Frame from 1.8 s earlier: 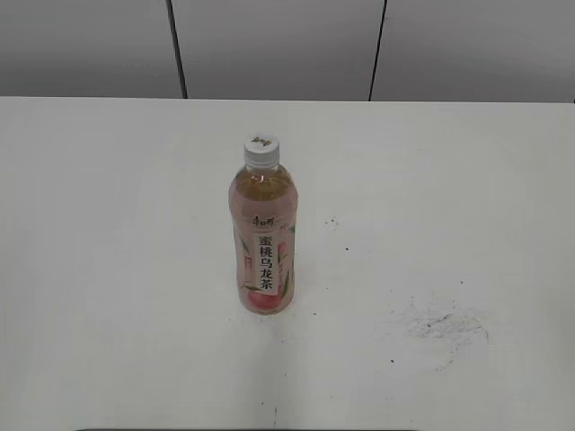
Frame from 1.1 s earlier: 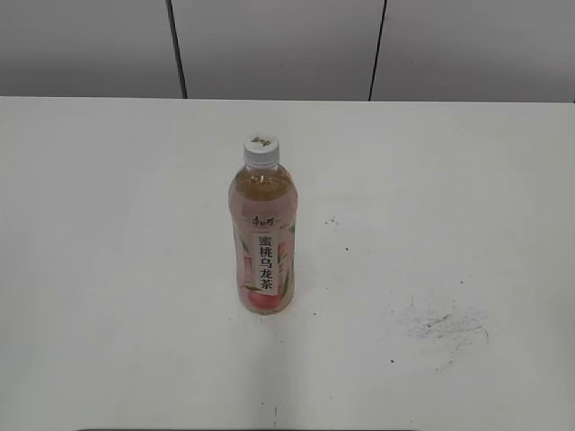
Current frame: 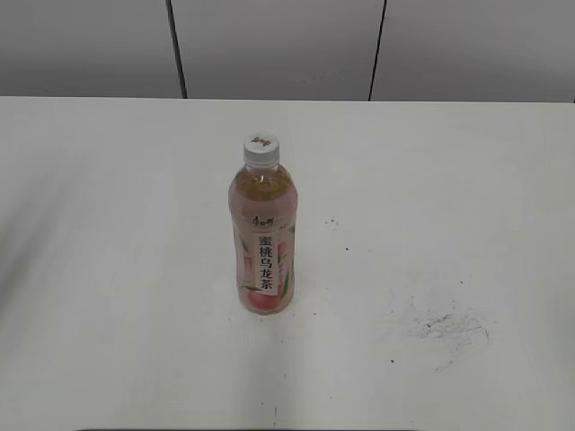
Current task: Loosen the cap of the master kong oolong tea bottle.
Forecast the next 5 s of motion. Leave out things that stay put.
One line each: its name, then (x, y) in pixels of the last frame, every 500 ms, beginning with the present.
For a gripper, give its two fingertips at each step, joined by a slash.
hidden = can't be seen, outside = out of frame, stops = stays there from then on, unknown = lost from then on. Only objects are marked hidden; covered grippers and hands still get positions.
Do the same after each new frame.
robot's left gripper: outside outside (25, 117)/(72, 119) (133, 153)/(166, 182) (165, 187)/(188, 223) (199, 186)/(226, 227) (254, 178)/(280, 217) (281, 178)/(303, 212) (286, 185)/(304, 215) stops

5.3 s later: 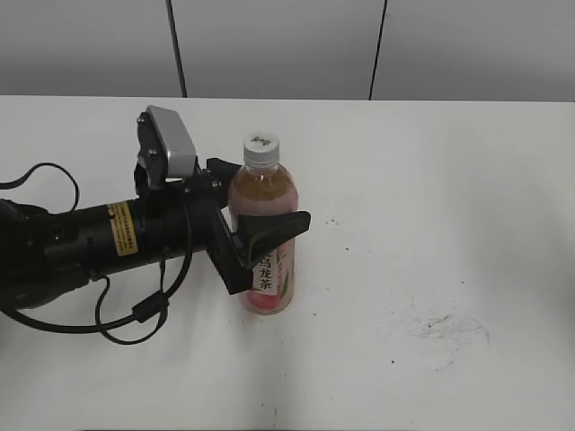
robot's right gripper: outside (372, 44)/(405, 21) (261, 130)/(298, 110) (238, 136)/(279, 123) (241, 141)/(282, 128) (239, 144)/(277, 132) (239, 144)/(277, 132) (239, 151)/(277, 138) (247, 150)/(272, 141) (249, 153)/(270, 139) (261, 158)/(258, 134)

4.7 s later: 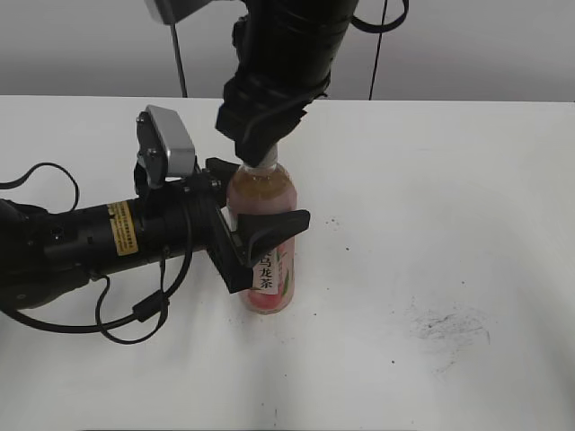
robot's right gripper: (252, 155)/(266, 137) (265, 157)/(255, 133) (271, 152)/(246, 134) (273, 147)/(250, 132) (265, 145)/(267, 96) (234, 136)/(270, 116) (245, 162)/(284, 145) (248, 161)/(280, 147) (239, 153)/(283, 133) (239, 166)/(273, 149) (249, 164)/(271, 150)

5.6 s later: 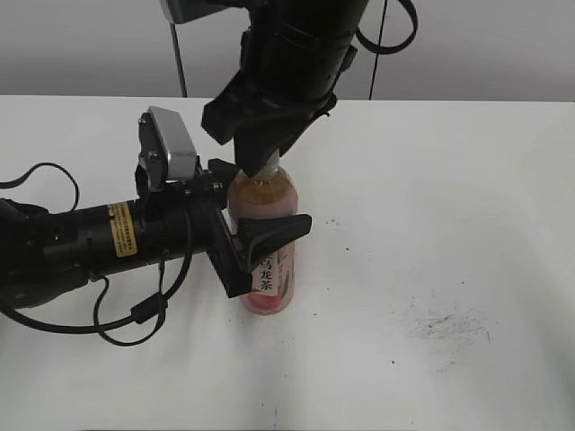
robot's right gripper: (249, 167)/(270, 151) (240, 167)/(270, 147) (239, 160)/(268, 142) (249, 155)/(270, 142) (255, 157)/(266, 138) (267, 155)/(251, 134) (267, 149)/(253, 140) (263, 148)/(259, 104) (249, 134)/(280, 114) (247, 159)/(279, 142) (253, 158)/(273, 144)

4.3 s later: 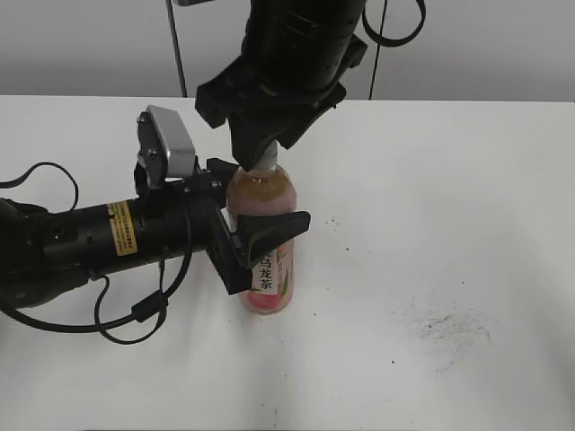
robot's right gripper: (247, 159)/(279, 141) (252, 157)/(274, 144) (258, 160)/(269, 141) (267, 158)/(254, 136) (266, 151)/(251, 141) (275, 160)/(268, 124) (234, 148)/(262, 124) (239, 150)/(271, 129) (251, 157)/(270, 142) (259, 163)/(257, 140) (272, 161)/(248, 141)

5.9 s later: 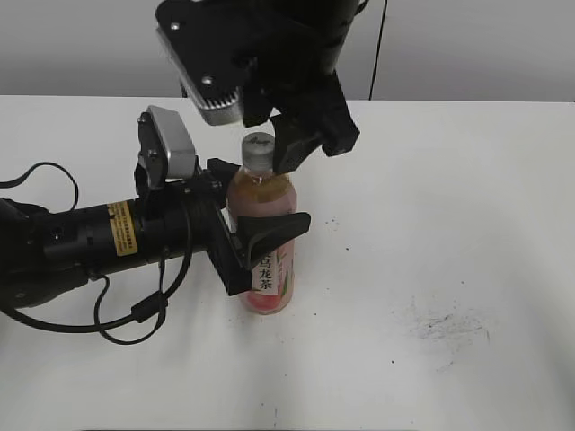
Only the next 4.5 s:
robot's right gripper: (285, 163)/(257, 124) (275, 167)/(283, 127) (250, 155)/(279, 125) (242, 154)/(278, 128) (253, 158)/(272, 143) (255, 165)/(258, 142) (271, 166)/(247, 146) (284, 157)/(254, 145) (278, 162)/(250, 143) (265, 163)/(255, 136)

